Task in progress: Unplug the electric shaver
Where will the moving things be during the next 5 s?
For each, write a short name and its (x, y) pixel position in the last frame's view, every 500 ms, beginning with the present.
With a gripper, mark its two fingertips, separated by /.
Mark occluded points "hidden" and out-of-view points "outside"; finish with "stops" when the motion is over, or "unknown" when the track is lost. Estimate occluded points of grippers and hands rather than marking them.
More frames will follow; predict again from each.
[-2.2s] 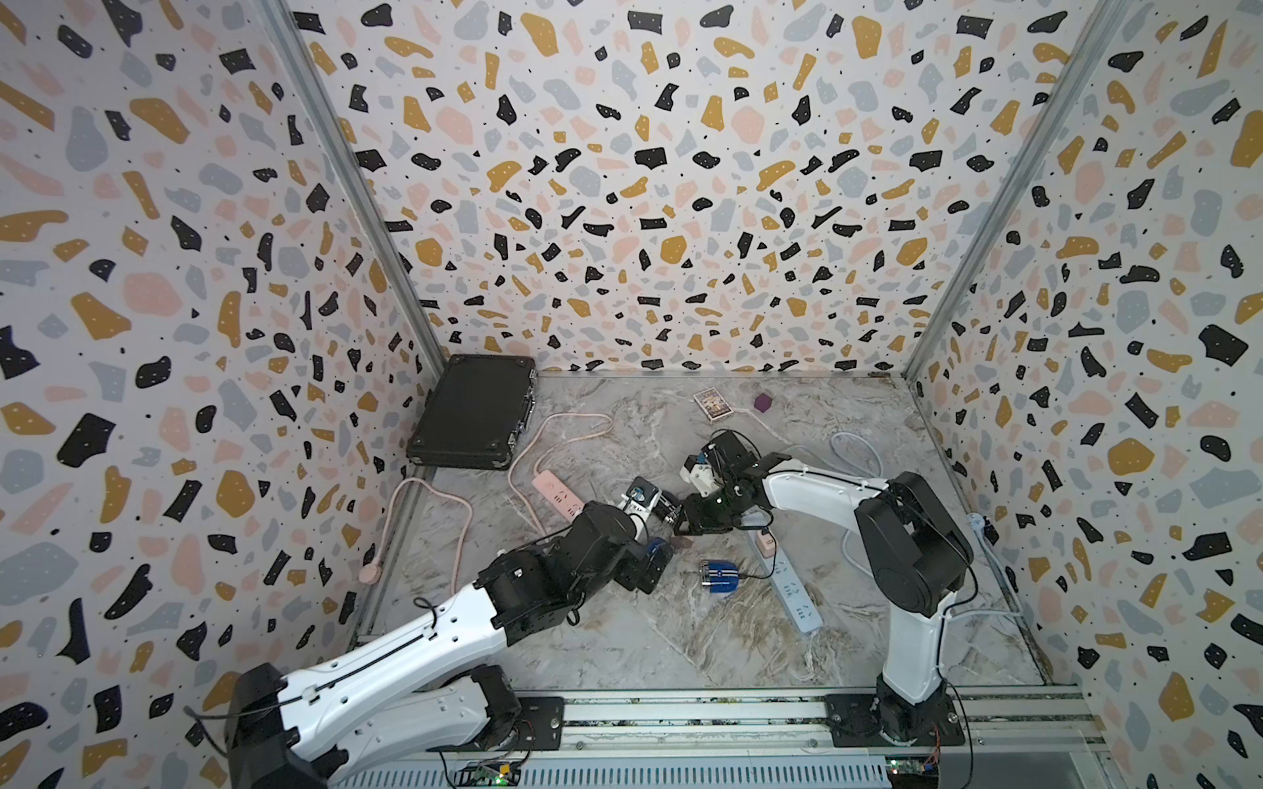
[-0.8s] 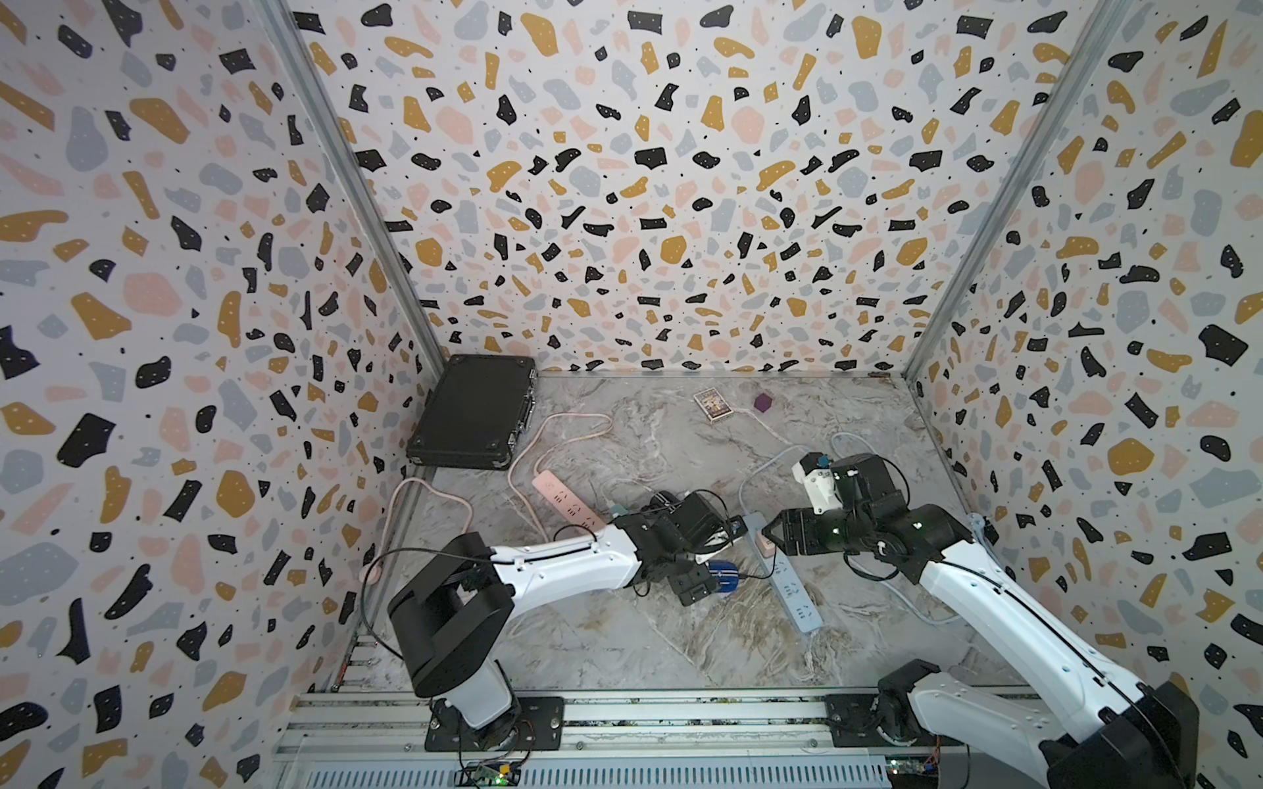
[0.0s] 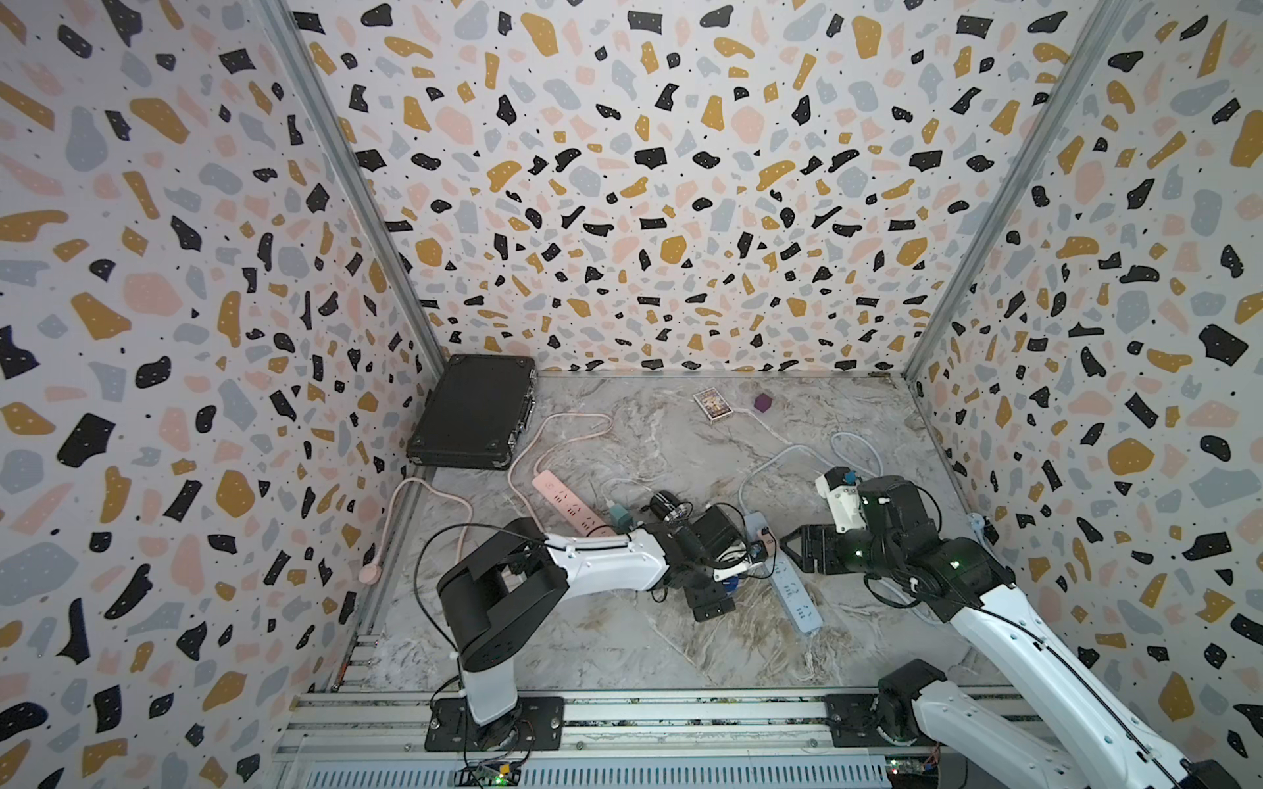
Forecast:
blue electric shaver: (720, 576) (720, 576) (720, 576) (720, 576) (720, 576) (720, 576) (720, 576) (722, 574) (728, 565) (737, 555) (740, 552)
robot's left gripper: (710, 555)/(725, 606) (718, 554)/(733, 604) (715, 558)/(730, 604) (715, 560)/(727, 597) (718, 568)/(729, 599) (718, 570)/(732, 605) (725, 572)/(735, 599) (720, 569)/(730, 596) (723, 555)/(735, 581) (731, 546)/(744, 573) (736, 542)/(750, 569)
robot's right gripper: (781, 543)/(815, 542) (782, 545)/(817, 544) (782, 547)/(816, 546) (786, 550)/(821, 548) (790, 550)/(824, 550) (792, 549)/(826, 549) (793, 547)/(826, 547) (796, 546)/(829, 546) (771, 554)/(782, 566) (772, 538)/(775, 552) (767, 541)/(770, 555)

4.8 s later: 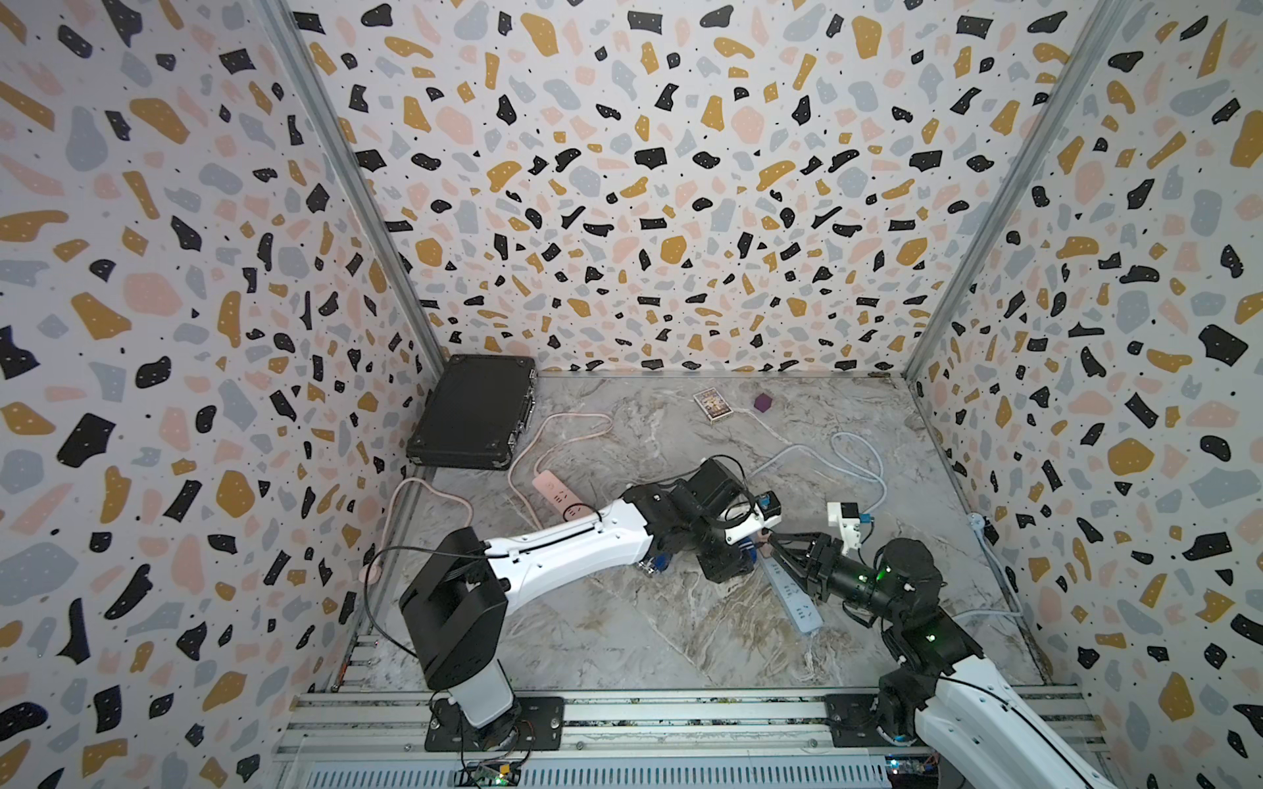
robot's right gripper: (770, 537)/(773, 551) (765, 540)/(768, 553) (762, 533)/(764, 543) (759, 531)/(760, 539) (758, 530)/(758, 534) (758, 531)/(758, 532) (760, 530)/(760, 532) (760, 534)/(760, 536) (761, 532)/(761, 534) (764, 531)/(765, 533) (775, 524)/(776, 525)

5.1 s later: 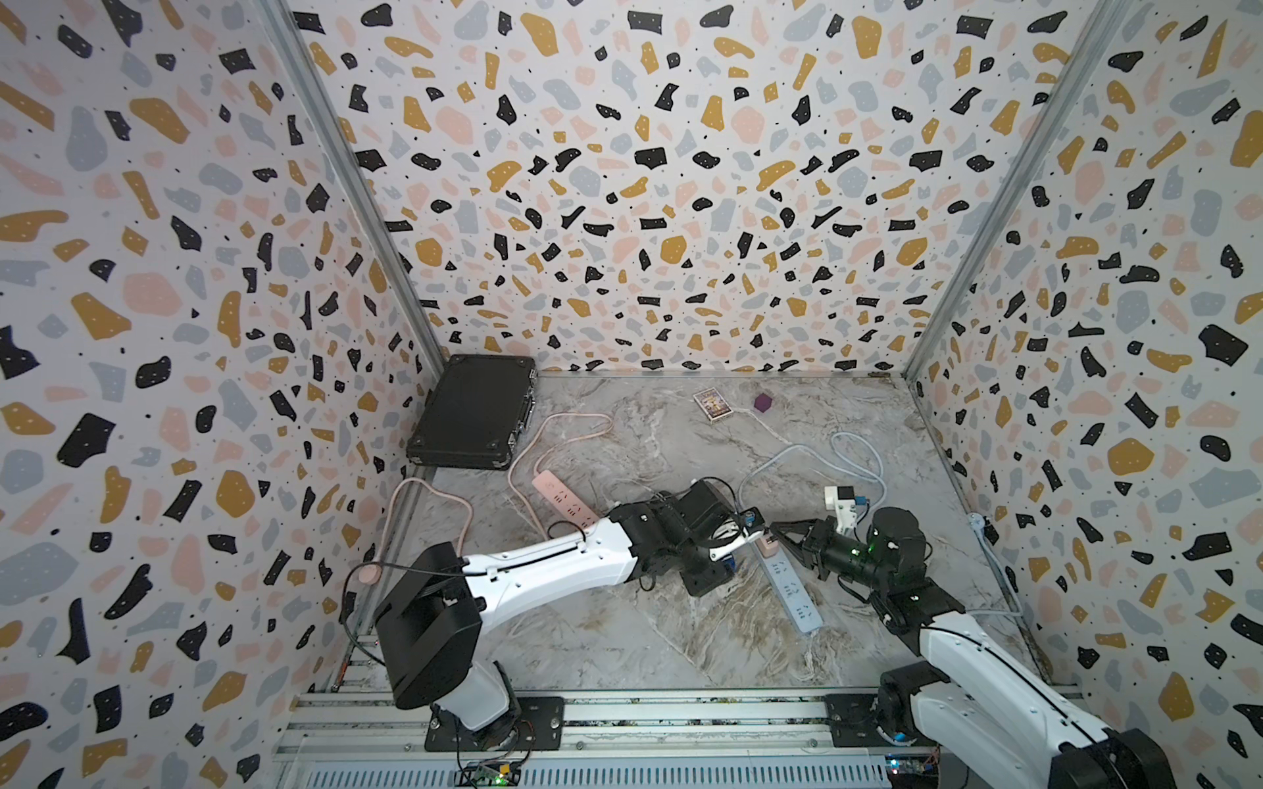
light blue power strip: (782, 572) (782, 572) (782, 572) (782, 572) (782, 572) (782, 572) (782, 572) (782, 572) (776, 570) (763, 566) (750, 561)
robot's left gripper: (712, 548)/(726, 576) (686, 551)/(702, 575) (689, 555)/(705, 578) (689, 554)/(710, 582) (695, 525)/(728, 565) (696, 546)/(729, 589) (692, 549)/(726, 592) (705, 561)/(737, 608) (703, 563)/(736, 609) (704, 559)/(737, 606) (728, 551)/(764, 595)
robot's right gripper: (772, 526)/(773, 528) (772, 533)/(775, 537) (754, 558)/(766, 567) (779, 578)/(803, 584) (784, 565)/(810, 568) (764, 545)/(793, 541) (754, 550)/(782, 542) (755, 547)/(775, 539) (755, 540)/(767, 535) (733, 526)/(746, 526) (731, 530)/(744, 530)

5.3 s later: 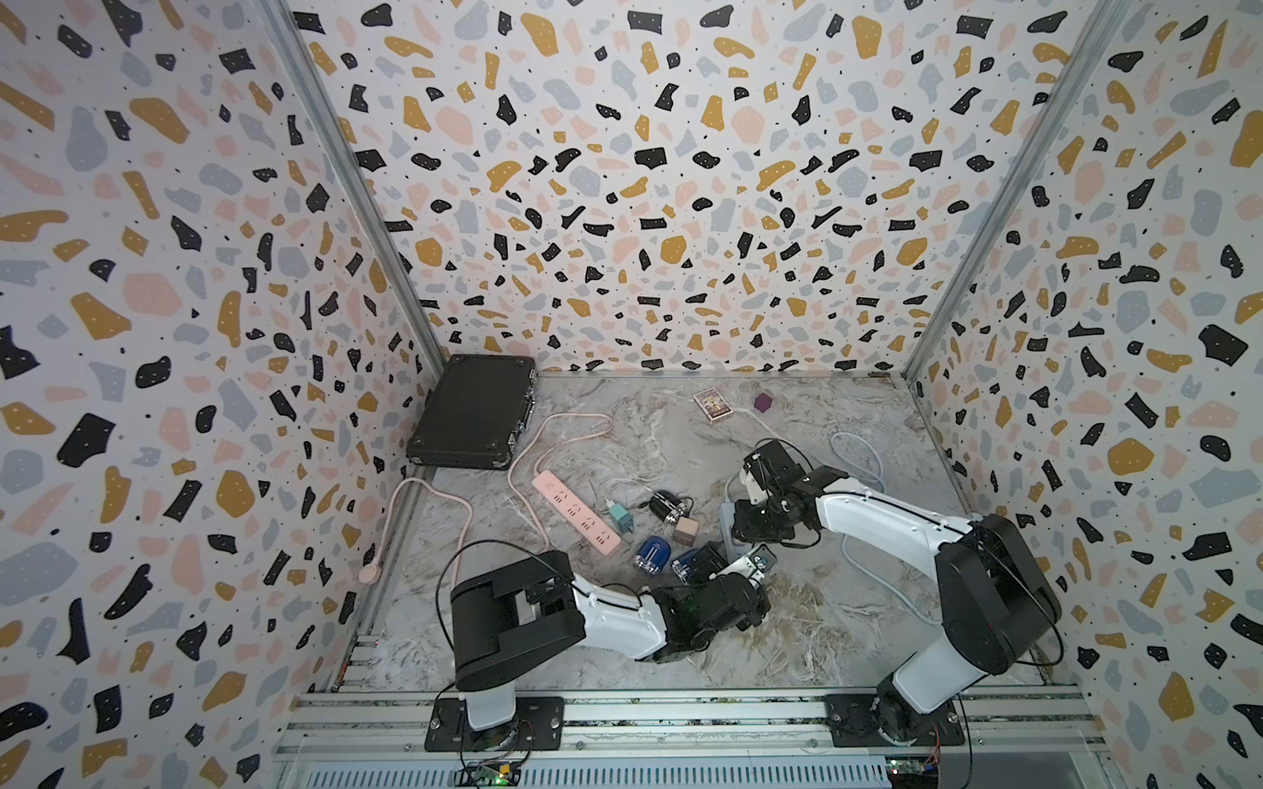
robot's left gripper: (724, 545)/(761, 585) (725, 546)/(763, 584) (742, 559)/(779, 599) (760, 561)/(792, 599) (748, 550)/(784, 586) (744, 550)/(777, 579) (761, 553)/(788, 577) (726, 549)/(766, 573) (725, 563)/(768, 585) (737, 569)/(765, 586) (716, 575)/(736, 601)
robot's right gripper: (733, 534)/(745, 534) (739, 537)/(751, 538) (748, 536)/(760, 538) (745, 525)/(775, 531) (785, 524)/(818, 529) (819, 517)/(857, 521) (837, 519)/(878, 522) (842, 519)/(884, 522) (845, 521)/(888, 523) (843, 522)/(886, 525) (825, 535)/(865, 536)

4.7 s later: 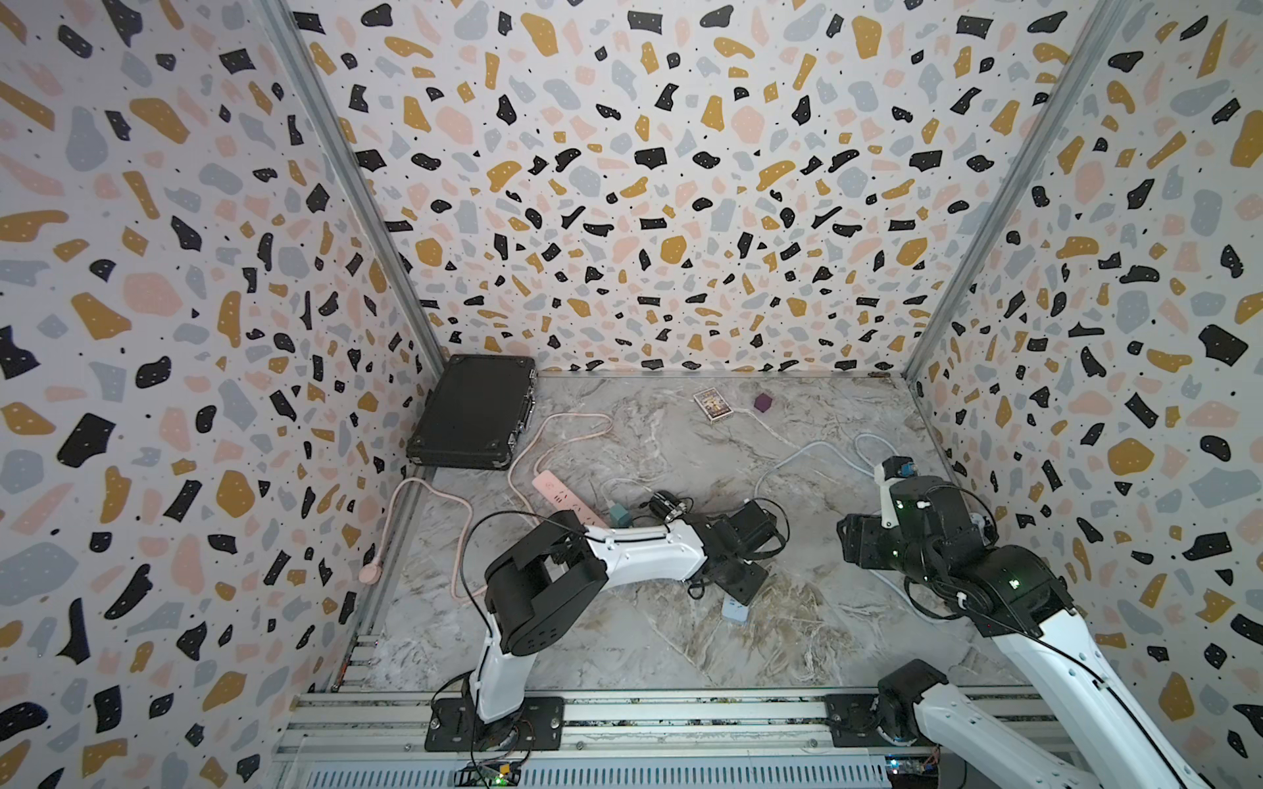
light blue power strip: (744, 564) (732, 570) (728, 566) (725, 563) (722, 562) (717, 560) stops
robot's left gripper: (731, 569)/(756, 589) (716, 574)/(735, 602) (715, 569)/(734, 602) (705, 567)/(731, 602) (713, 572)/(736, 598) (705, 574)/(727, 598) stops
robot's right gripper: (840, 526)/(882, 528) (811, 546)/(850, 546) (775, 557)/(808, 552) (751, 560)/(783, 547) (741, 563)/(770, 548) (729, 561)/(756, 544) (721, 564)/(747, 547) (723, 559)/(749, 540) (722, 560)/(748, 539) (721, 553)/(747, 533) (718, 546)/(742, 528)

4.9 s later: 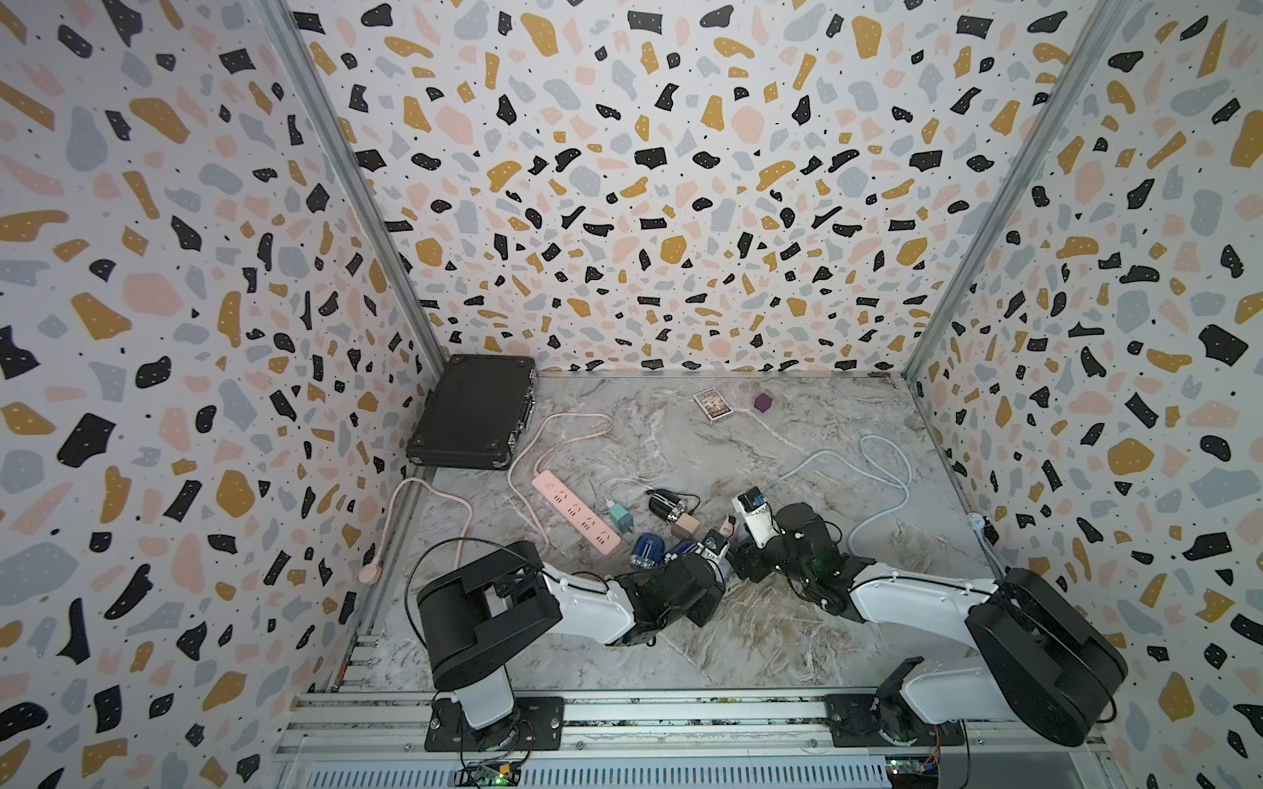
robot's left gripper: (702, 572)/(724, 590) (701, 575)/(722, 593) (698, 580)/(720, 600) (695, 575)/(723, 603) (704, 562)/(734, 594) (708, 566)/(735, 596) (713, 564)/(733, 586) (719, 538)/(739, 558) (728, 568)/(729, 568) stops
robot's right gripper: (718, 546)/(743, 528) (721, 529)/(727, 524) (714, 534)/(740, 515) (723, 514)/(754, 492) (732, 523)/(763, 503) (732, 525)/(762, 506) (729, 524)/(749, 511) (732, 529)/(757, 514) (732, 532)/(757, 517) (734, 533)/(757, 520) (739, 525)/(746, 521)

